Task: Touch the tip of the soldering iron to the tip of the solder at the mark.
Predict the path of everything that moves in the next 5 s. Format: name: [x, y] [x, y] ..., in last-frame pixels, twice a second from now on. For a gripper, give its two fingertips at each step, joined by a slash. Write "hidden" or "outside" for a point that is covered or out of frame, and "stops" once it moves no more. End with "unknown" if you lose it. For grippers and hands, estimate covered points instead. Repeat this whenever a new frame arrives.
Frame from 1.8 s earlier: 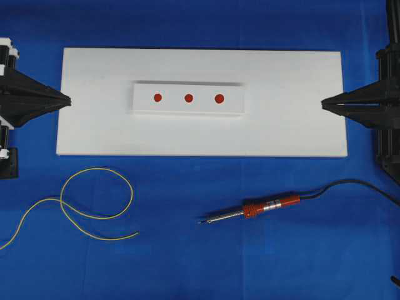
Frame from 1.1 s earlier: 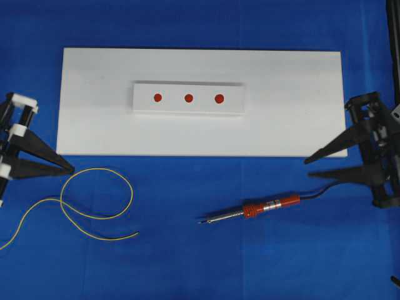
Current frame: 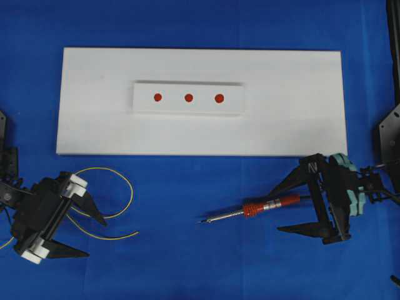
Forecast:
red-handled soldering iron: [252, 210] [252, 210] [251, 208] [251, 206] [258, 205] [262, 200] [260, 145] [257, 98] [253, 96] [248, 93] [246, 92]
yellow solder wire: [76, 209] [76, 209] [76, 208] [76, 209] [75, 211] [76, 210] [79, 189] [81, 172] [78, 172] [76, 171] [75, 171]
robot's left gripper: [104, 223]/[82, 259] [107, 230]/[90, 258] [101, 239]/[96, 248] [101, 244]/[98, 247] [96, 247]/[94, 251] [99, 231]/[97, 235] [130, 149]/[129, 154] [141, 102]/[142, 106] [138, 101]/[139, 105] [126, 106]/[127, 110] [126, 106]/[126, 110]
robot's right gripper: [282, 232]/[273, 192] [272, 231]/[265, 194] [264, 207]/[263, 198] [262, 206]/[262, 200] [274, 205]/[273, 199] [278, 204]/[276, 198] [270, 144]/[270, 138] [270, 101]/[271, 96] [271, 102]/[272, 96] [260, 101]/[261, 95] [258, 100]/[260, 95]

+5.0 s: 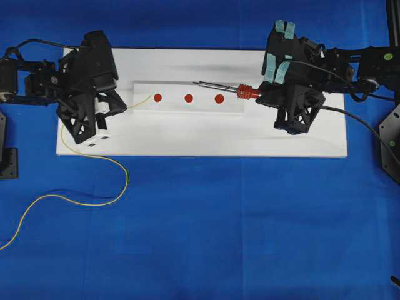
red-handled soldering iron: [246, 92] [246, 92] [245, 95] [224, 98] [211, 99] [207, 99] stops
robot's right gripper: [258, 100]/[260, 95] [258, 100]/[260, 95] [257, 104]/[259, 98] [236, 106]/[238, 100] [221, 104]/[222, 99] stops

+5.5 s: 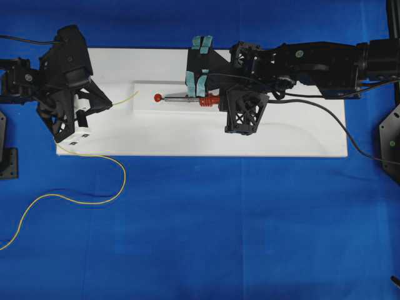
red-handled soldering iron: [207, 100] [225, 96] [241, 92] [248, 91] [249, 92] [250, 92] [247, 98] [243, 103] [241, 103] stops
yellow solder wire: [71, 170] [70, 170] [70, 170] [79, 170] [93, 169] stops
robot's left gripper: [110, 103]/[111, 107] [109, 103]/[110, 107] [109, 103]/[110, 107] [129, 105]/[130, 109] [170, 105]/[171, 109] [170, 107]/[171, 111] stops
robot's right gripper: [219, 106]/[220, 100] [230, 103]/[232, 97] [259, 98]/[261, 92] [261, 98]/[262, 92] [262, 98]/[264, 93] [263, 99]/[264, 93] [260, 104]/[262, 98] [255, 109]/[257, 103] stops

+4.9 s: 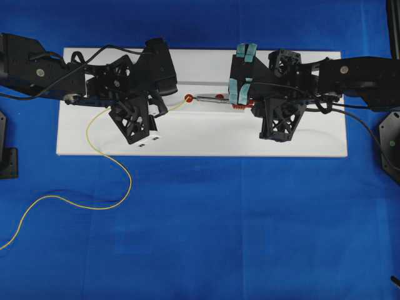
red-handled soldering iron: [240, 103] [240, 103] [240, 103] [240, 103] [240, 103] [260, 100] [285, 96] [289, 97] [289, 97] [286, 98] [278, 101]
yellow solder wire: [93, 169] [93, 169] [93, 169] [93, 169] [87, 170] [85, 170] [85, 170] [92, 169] [101, 167] [107, 166] [107, 166]
robot's left gripper: [168, 109]/[169, 113] [168, 109]/[169, 113] [168, 109]/[169, 113] [168, 110]/[169, 113] [151, 103]/[152, 107] [144, 104]/[145, 107] [144, 104]/[145, 107] [165, 102]/[166, 106] [200, 106]/[201, 110] [200, 110]/[202, 113] [200, 110]/[201, 113]
robot's right gripper: [253, 110]/[254, 104] [253, 110]/[255, 104] [253, 110]/[255, 104] [253, 110]/[255, 104] [253, 110]/[255, 104] [258, 108]/[260, 102] [300, 105]/[302, 99] [303, 106]/[305, 100] [303, 106]/[305, 100] [302, 106]/[304, 100] [296, 107]/[297, 102]

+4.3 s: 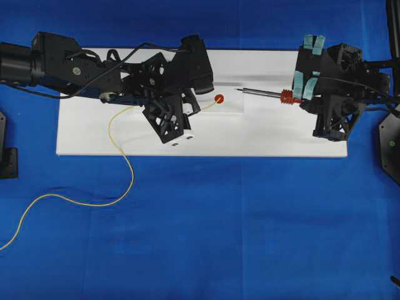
red-handled soldering iron: [289, 97] [281, 100] [274, 103] [270, 104] [270, 104] [270, 104] [270, 104] [270, 105] [270, 105] [269, 105] [273, 104]
robot's left gripper: [201, 108]/[202, 112] [200, 110]/[201, 114] [199, 110]/[200, 113] [198, 110]/[199, 113] [198, 110]/[199, 113] [198, 110]/[199, 113] [198, 110]/[199, 113] [197, 110]/[198, 114] [197, 110]/[198, 114] [197, 110]/[198, 114] [181, 107]/[182, 111]
robot's right gripper: [302, 105]/[304, 99] [301, 106]/[303, 101] [286, 110]/[288, 104] [284, 112]/[286, 106] stops

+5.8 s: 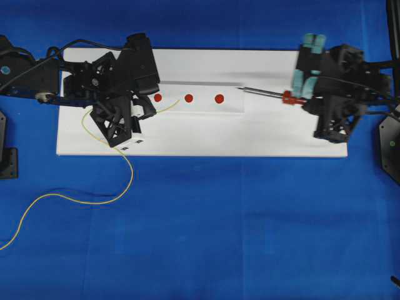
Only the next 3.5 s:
red-handled soldering iron: [291, 98] [285, 115] [269, 180] [252, 222] [245, 226] stops
yellow solder wire: [89, 170] [88, 181] [85, 210] [82, 216] [81, 215] stops
robot's left gripper: [156, 111]/[157, 114] [154, 122]/[155, 126] [139, 208]/[138, 212] [133, 241]/[131, 245] [135, 231]/[126, 256] [131, 229]/[117, 267] [126, 170]/[113, 210] [80, 118]/[72, 160]
robot's right gripper: [305, 106]/[307, 101] [302, 113]/[304, 107] [283, 185]/[283, 178] [265, 225]/[264, 219] [261, 232]/[258, 218] [264, 242]/[257, 204] [278, 170]/[275, 127] [320, 133]/[321, 90]

